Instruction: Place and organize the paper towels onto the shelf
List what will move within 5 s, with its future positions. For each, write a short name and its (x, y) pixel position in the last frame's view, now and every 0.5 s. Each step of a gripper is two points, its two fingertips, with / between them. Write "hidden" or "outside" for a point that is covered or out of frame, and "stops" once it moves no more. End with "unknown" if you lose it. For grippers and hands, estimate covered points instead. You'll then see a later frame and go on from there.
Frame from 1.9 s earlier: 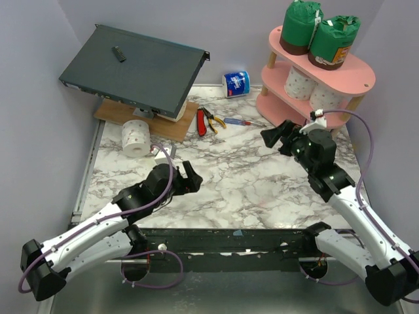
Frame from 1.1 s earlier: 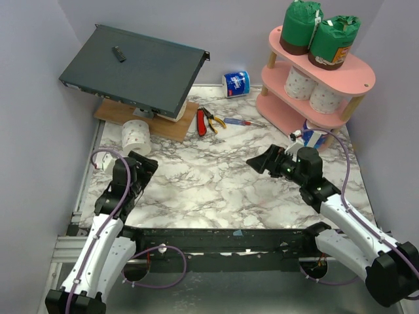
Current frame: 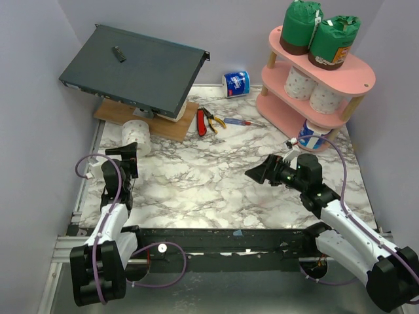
white dotted paper roll: (136, 138) (136, 138) (136, 138) (137, 137) (137, 137) (140, 144) (142, 150) stops
robot's left gripper: (135, 160)/(134, 142) (136, 154)/(134, 137) (137, 148)/(134, 133) (137, 146)/(135, 135) (136, 141)/(135, 136) (137, 143)/(136, 138) (133, 143)/(134, 141) (144, 173)/(149, 156) (142, 166)/(144, 150) (142, 161)/(143, 146) (144, 158)/(144, 147)

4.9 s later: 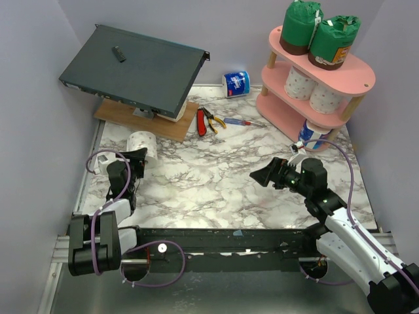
white dotted paper roll: (142, 149) (142, 148) (149, 146) (179, 157) hidden hidden (240, 160) stops
robot's left gripper: (144, 158)/(144, 147) (144, 153)/(144, 148) (143, 152)/(144, 147) (175, 162)/(180, 159) (222, 159)/(228, 161) (241, 155)/(247, 159) (243, 159)/(248, 164) (242, 160)/(248, 165) (239, 153)/(254, 164) (221, 145)/(243, 156) (206, 151)/(228, 153)
robot's right gripper: (251, 174)/(265, 175) (251, 174)/(265, 175) (251, 174)/(265, 175) (253, 175)/(267, 177) (260, 171)/(275, 175) (265, 169)/(281, 175) (265, 168)/(281, 174) (266, 168)/(282, 174) (266, 168)/(282, 175) (269, 167)/(285, 176) (275, 166)/(291, 176)

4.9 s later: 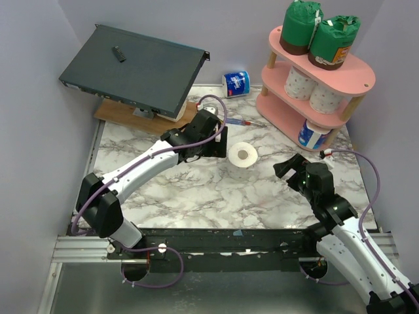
white dotted paper roll: (242, 160) (242, 160) (242, 160) (242, 160) (242, 160) (242, 160) (241, 160) (236, 160) (245, 125) (257, 86) (262, 77)
robot's left gripper: (202, 149)/(225, 151) (204, 161)/(226, 161) (194, 181)/(213, 180) (189, 190)/(209, 189) (188, 193)/(208, 192) (188, 194)/(207, 193) stops
robot's right gripper: (276, 165)/(291, 177) (268, 155)/(285, 161) (233, 159)/(252, 155) (227, 157)/(243, 152) (223, 158)/(237, 153) (221, 158)/(237, 152) (221, 160)/(236, 154) (225, 158)/(231, 156) (223, 127)/(228, 125) (243, 85)/(249, 84) (249, 76)/(255, 75)

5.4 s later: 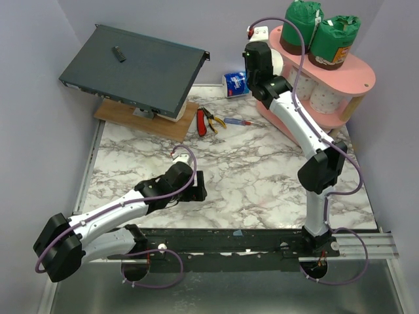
robot's right gripper: (255, 64)/(261, 64) (259, 64)/(265, 64) (263, 61)/(269, 61) (263, 60)/(276, 60) (262, 60)/(277, 60) (266, 60)/(272, 60) (267, 61)/(274, 61) (265, 61)/(280, 60) (258, 58)/(275, 57) (243, 75)/(251, 75) (239, 81)/(245, 81)

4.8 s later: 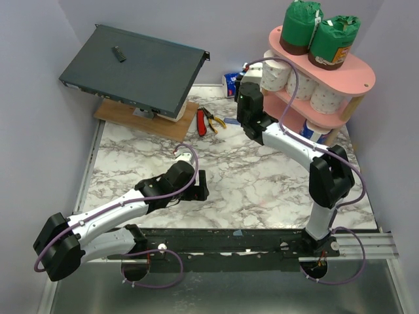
white dotted paper roll: (275, 71) (274, 71) (275, 71) (276, 71) (278, 71) (280, 69) (281, 68) stops
robot's right gripper: (241, 83)/(248, 84) (236, 81)/(243, 82) (246, 77)/(252, 79) (255, 77)/(260, 79) (257, 76)/(263, 77) (261, 73)/(267, 75) (263, 73)/(268, 74) (264, 71)/(271, 73) (267, 71)/(274, 73) (254, 76)/(268, 79) (283, 63)/(302, 72)

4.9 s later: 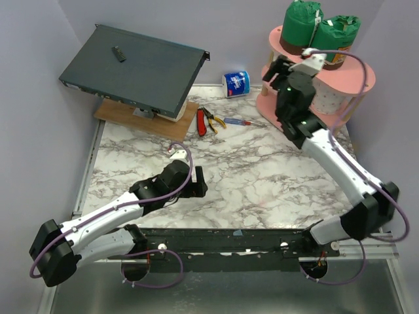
robot's left gripper: (187, 186)/(207, 187) (195, 184)/(215, 185) (196, 179)/(215, 180) (188, 172)/(209, 168) (186, 171)/(208, 160) (178, 160)/(199, 146) (174, 158)/(193, 144) (171, 155)/(191, 140) (168, 163)/(186, 148) (164, 173)/(182, 161) (163, 172)/(181, 161)
robot's right gripper: (273, 63)/(291, 70) (289, 105)/(308, 113) (260, 150)/(276, 153) (256, 157)/(270, 160) (259, 161)/(273, 166) (240, 140)/(253, 147) (227, 105)/(240, 111) (221, 90)/(235, 96) (223, 87)/(238, 92) (230, 83)/(245, 88) (224, 81)/(238, 86)

